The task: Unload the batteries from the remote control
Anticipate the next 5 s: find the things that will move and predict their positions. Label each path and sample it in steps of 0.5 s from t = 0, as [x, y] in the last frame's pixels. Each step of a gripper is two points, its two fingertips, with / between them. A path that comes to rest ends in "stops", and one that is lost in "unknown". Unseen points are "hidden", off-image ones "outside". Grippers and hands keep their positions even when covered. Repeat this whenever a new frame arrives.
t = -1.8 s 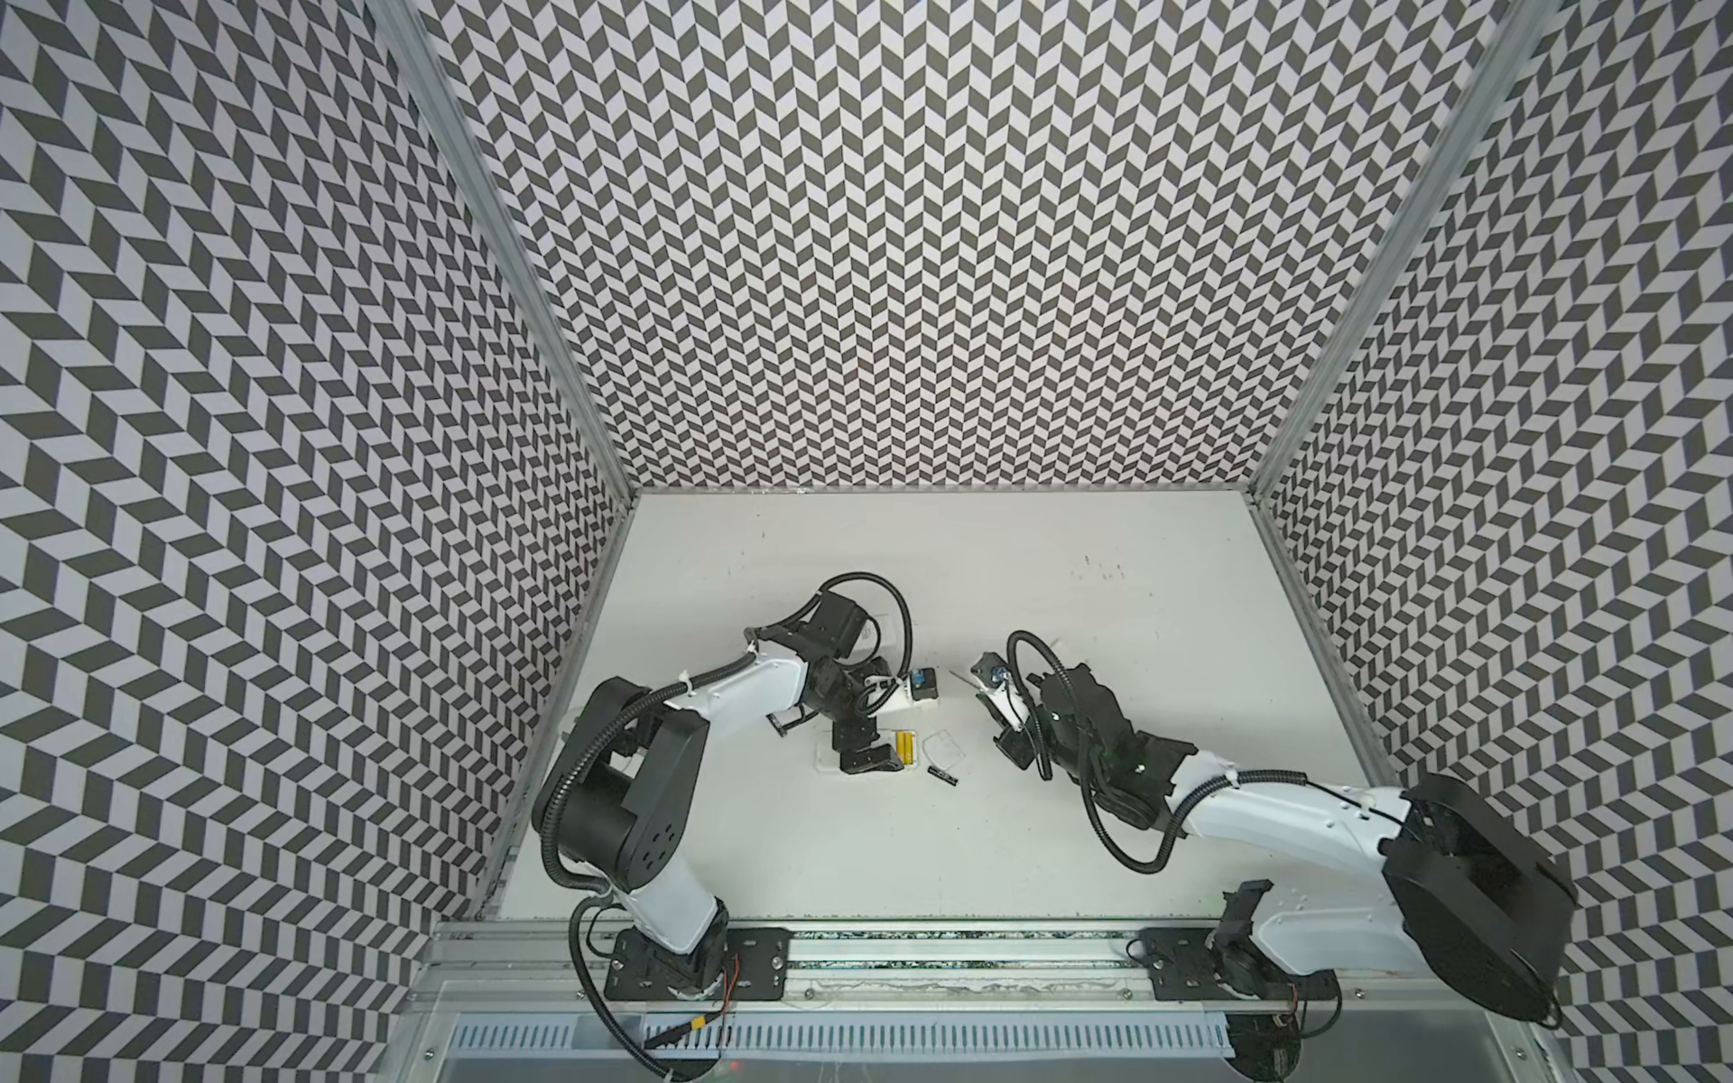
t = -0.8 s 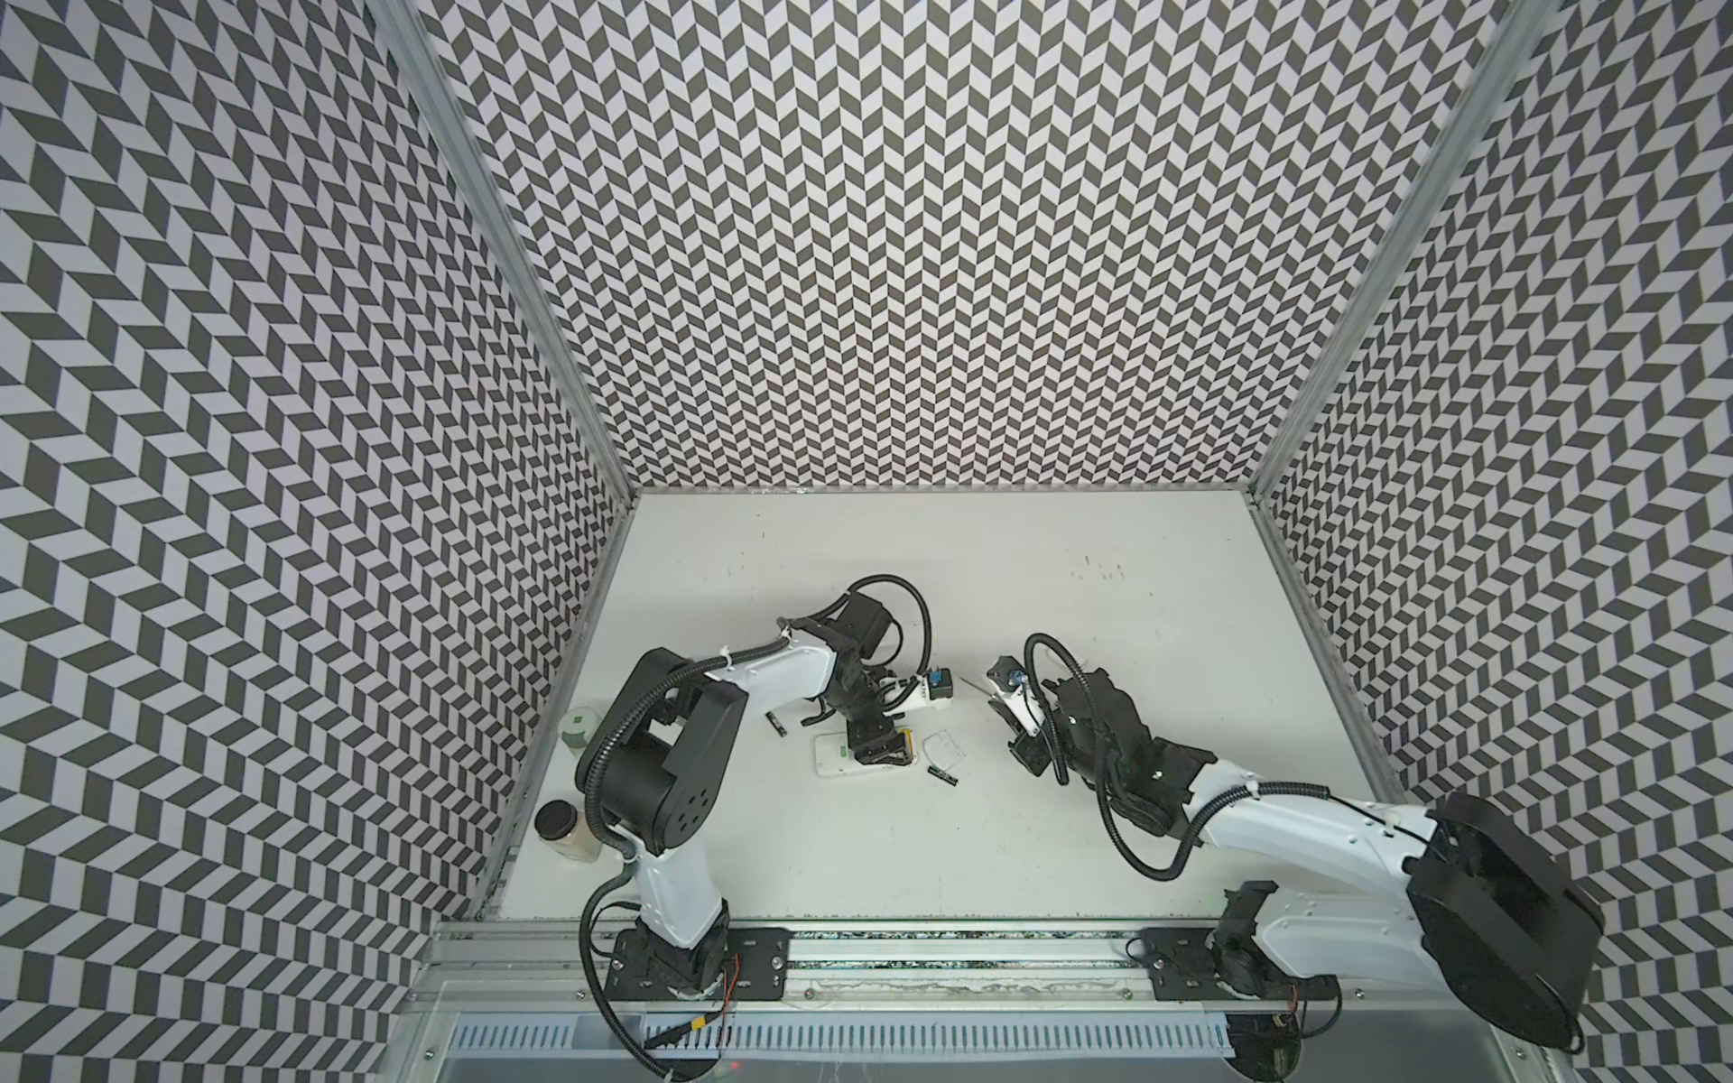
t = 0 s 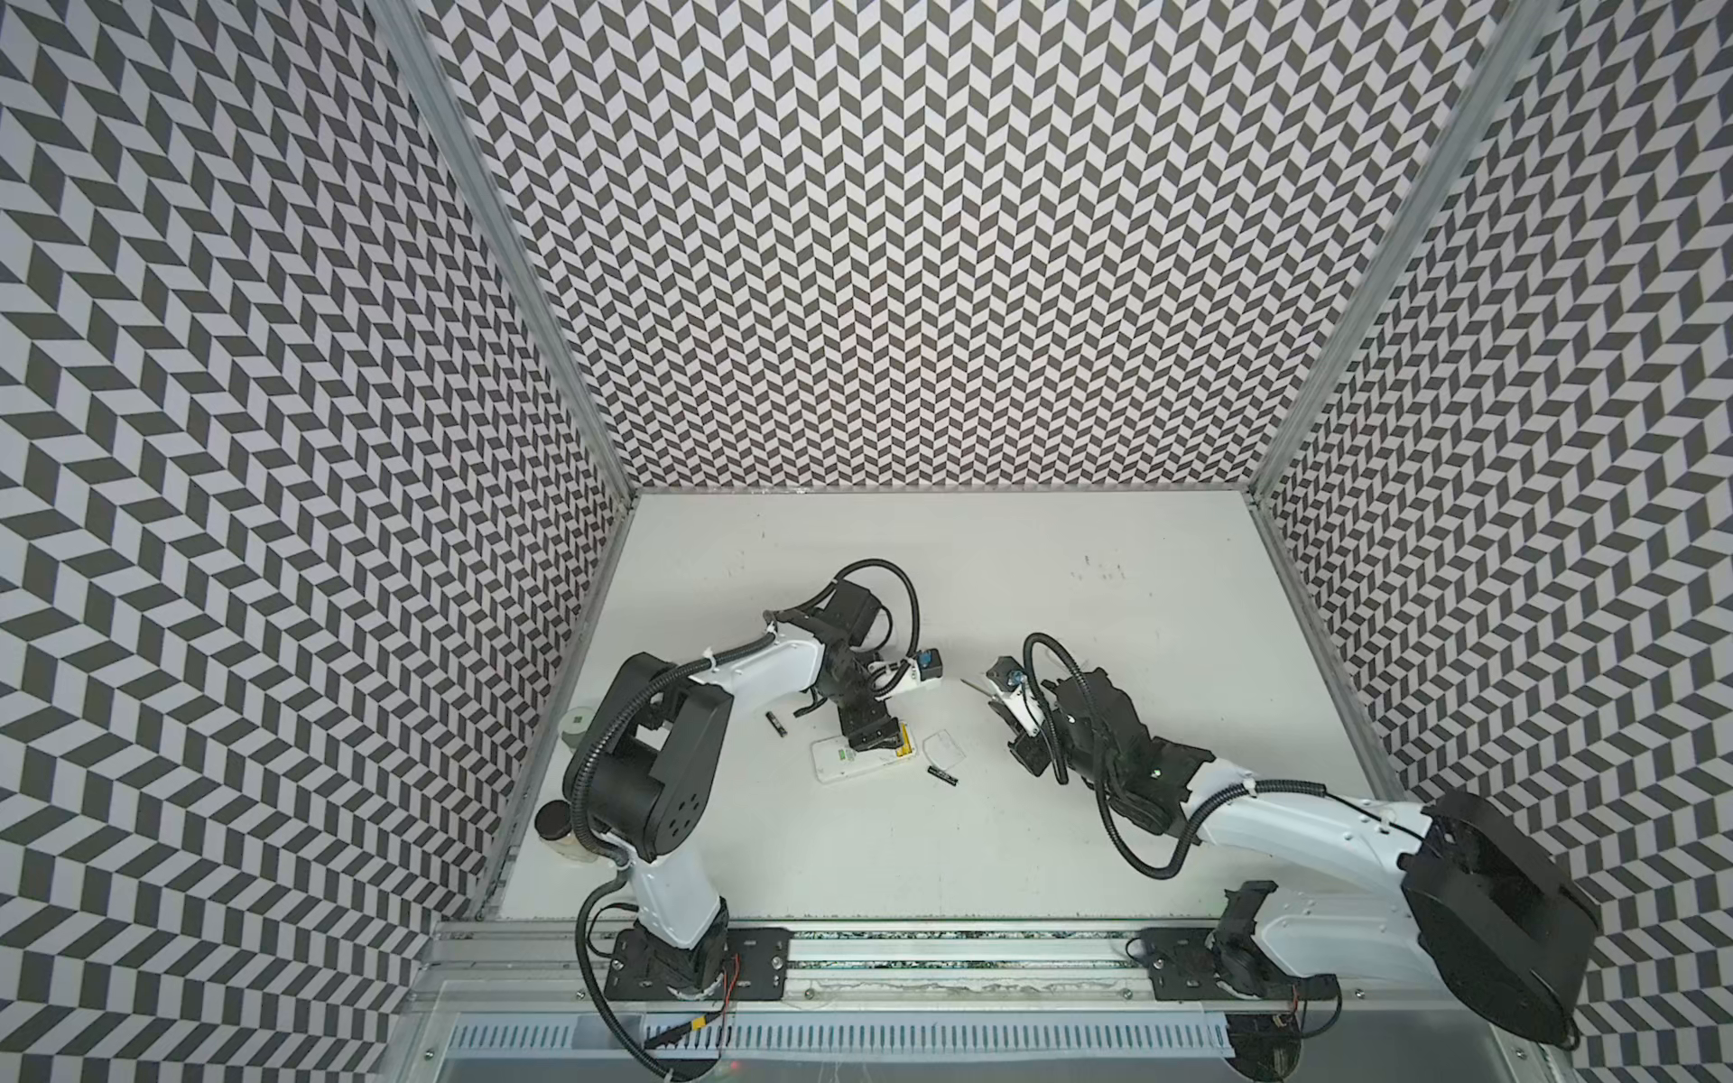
robot's left gripper: [888, 699]/[899, 745] [890, 710]/[900, 753] [893, 720]/[899, 744] [894, 713]/[896, 724] [889, 703]/[894, 723] [892, 684]/[901, 728] [884, 703]/[896, 746] [891, 711]/[900, 745] [893, 714]/[897, 727] [900, 706]/[901, 711] [860, 671]/[864, 677]

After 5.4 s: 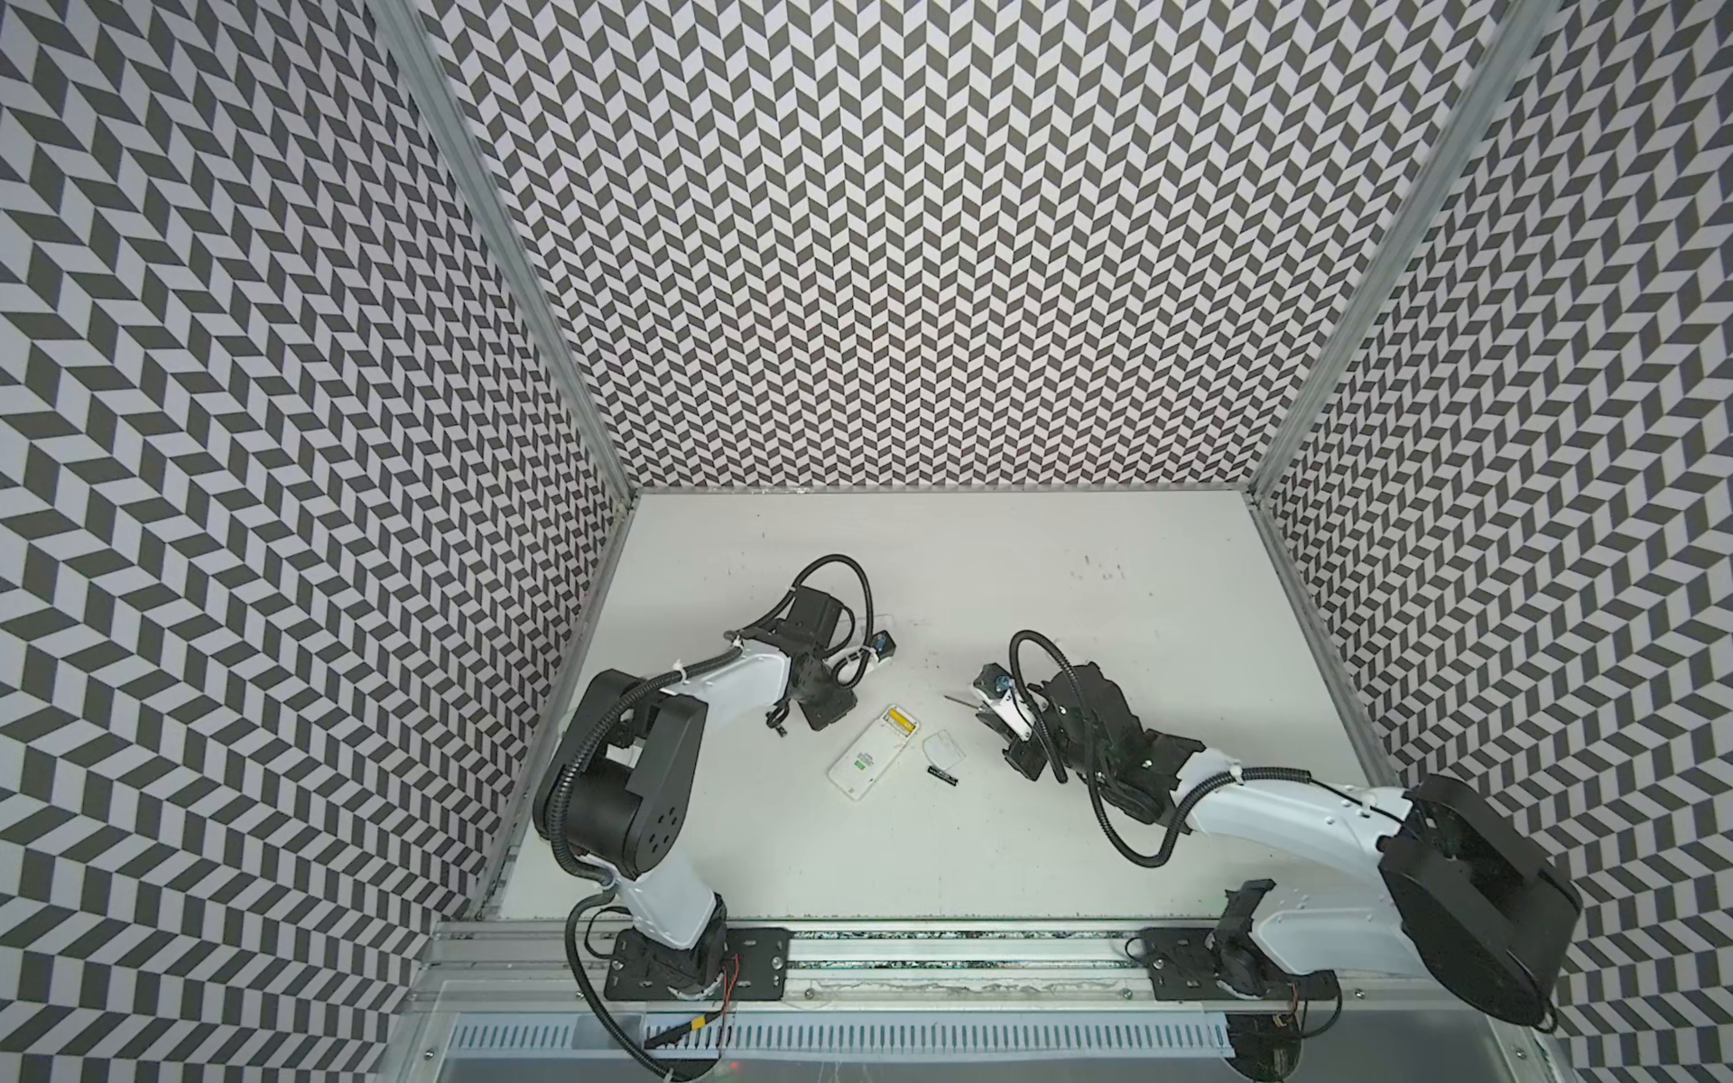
yellow battery: [899, 720] [899, 720] [899, 720] [894, 717] [861, 726] [849, 739] [837, 753] stops
screwdriver with clear handle: [988, 709] [961, 750] [961, 750] [950, 739] [923, 728] [911, 736] [899, 743] [894, 755] stops
robot's left gripper: [836, 693]/[840, 701] [826, 666]/[848, 706] [809, 641]/[844, 693] [805, 630]/[843, 682] [796, 625]/[837, 675] [820, 679]/[832, 743] [826, 709]/[816, 776] [836, 719]/[821, 776] [836, 729]/[820, 779] [843, 736]/[828, 777] [843, 742]/[831, 775]
robot's right gripper: [978, 717]/[985, 706] [952, 754]/[956, 742] [951, 756]/[955, 744] [945, 743]/[949, 732] [911, 728]/[914, 717] [882, 743]/[884, 731] [895, 744]/[897, 731] [891, 770]/[890, 757] [882, 767]/[879, 755] stops

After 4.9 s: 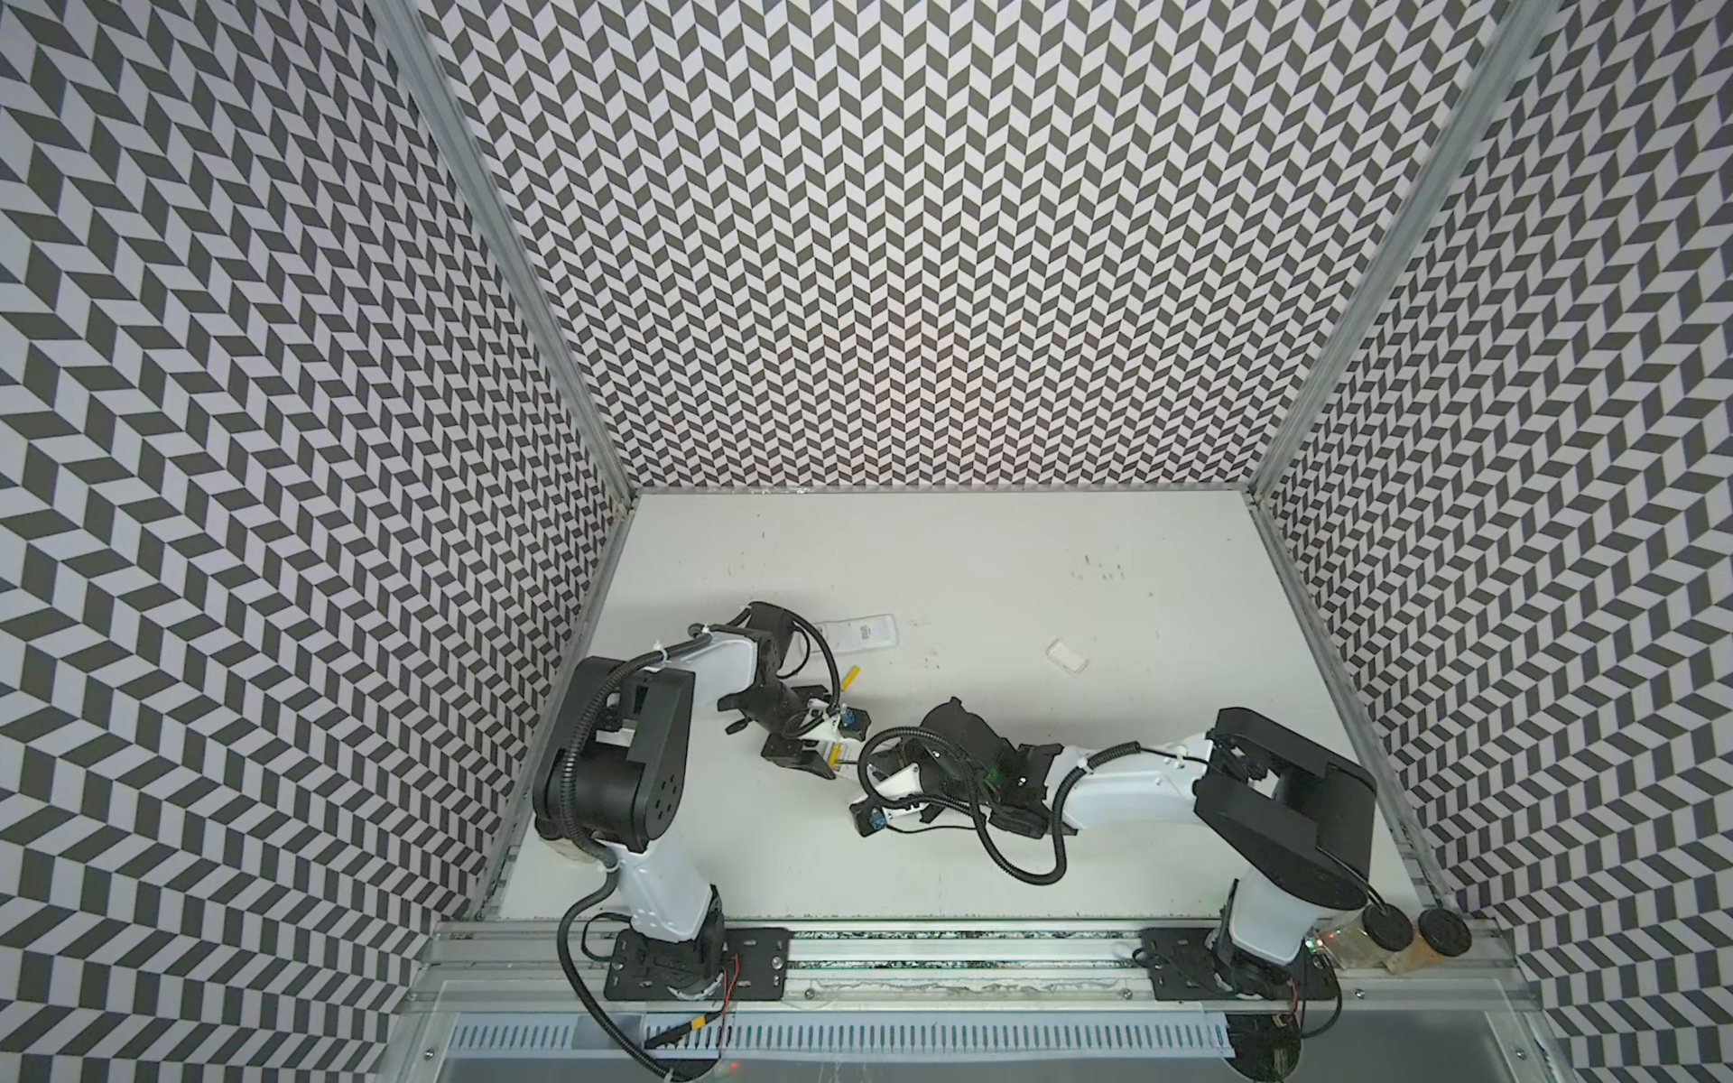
robot's left gripper: [844, 742]/[831, 775] [843, 742]/[830, 774] [841, 742]/[829, 774] [842, 742]/[830, 774] [843, 742]/[831, 774] [843, 742]/[831, 774] [843, 743]/[831, 774] [843, 743]/[831, 774] [846, 728]/[829, 774] [843, 705]/[831, 751] [833, 728]/[826, 756]

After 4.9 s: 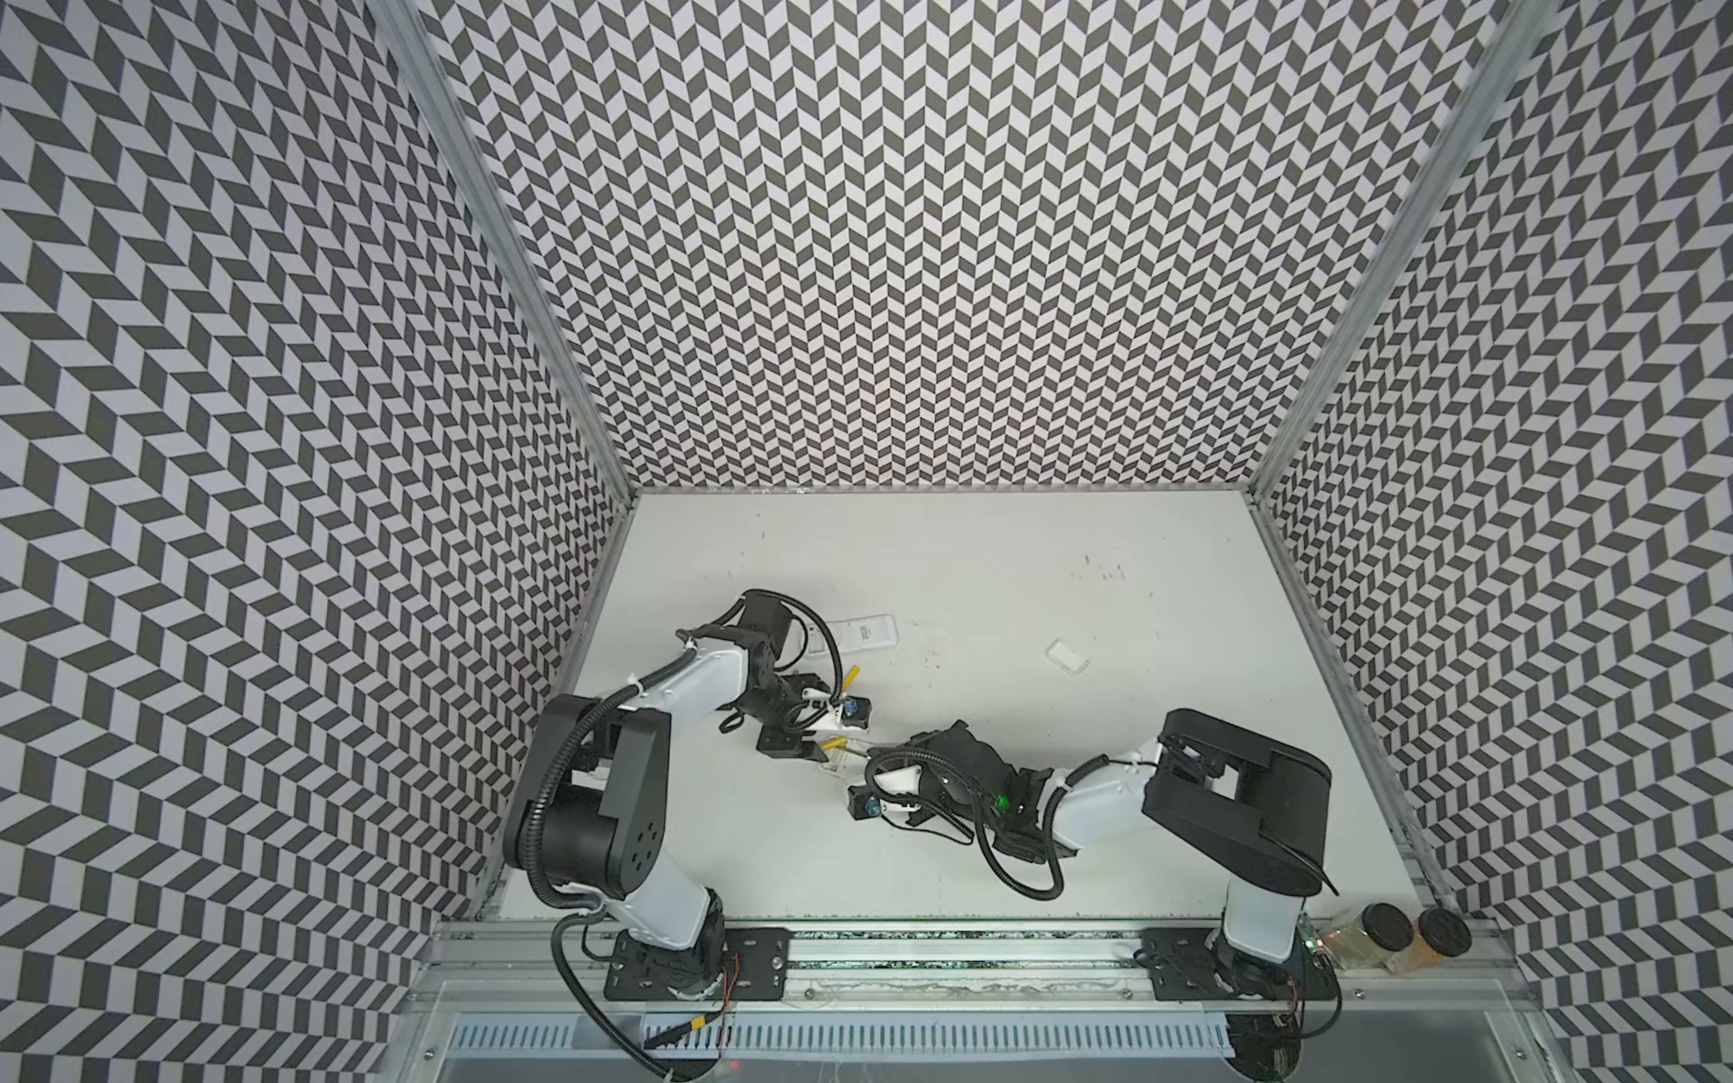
yellow battery: [834, 747] hidden [804, 728] stops
screwdriver with clear handle: [877, 758] [875, 754] [901, 731] [948, 688] [979, 681] [994, 675] stops
robot's left gripper: [833, 724]/[825, 761] [833, 732]/[831, 744] [829, 683]/[828, 713] [799, 563]/[838, 615] [766, 553]/[822, 591] [732, 555]/[794, 580] [727, 552]/[790, 575] [728, 556]/[790, 578] [722, 583]/[783, 597] [747, 603]/[803, 621] [731, 601]/[792, 616]
robot's right gripper: [871, 764]/[871, 751] [872, 762]/[872, 750] [885, 743]/[887, 731] [959, 678]/[966, 669] [987, 678]/[996, 672] [984, 673]/[993, 669] [981, 675]/[994, 670] [981, 671]/[1006, 661] [1012, 612]/[1075, 591] [1107, 616]/[1180, 611] [1131, 630]/[1204, 629]

